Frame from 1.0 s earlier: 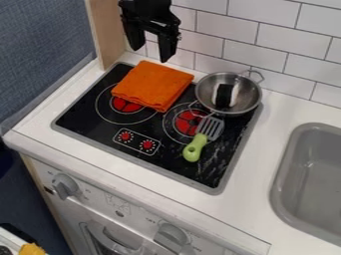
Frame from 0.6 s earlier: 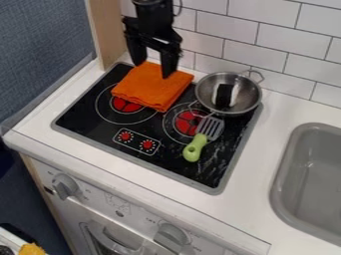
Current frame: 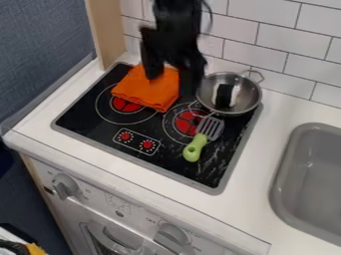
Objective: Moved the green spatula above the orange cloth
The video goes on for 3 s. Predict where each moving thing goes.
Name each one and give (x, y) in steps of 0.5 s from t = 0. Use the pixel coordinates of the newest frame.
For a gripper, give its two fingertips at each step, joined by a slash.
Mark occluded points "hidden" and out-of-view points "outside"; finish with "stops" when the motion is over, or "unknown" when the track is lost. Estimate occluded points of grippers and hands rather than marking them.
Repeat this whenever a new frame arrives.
spatula with green handle: (204, 137) (203, 137) (203, 136) (202, 135) (187, 120) (168, 101) (150, 82)
black robot gripper: (153, 78)/(187, 96) (161, 128)/(196, 147) (168, 139)/(196, 153) (174, 150)/(196, 160) (162, 135)/(181, 144) (144, 114)/(162, 122) (126, 93)/(144, 100)

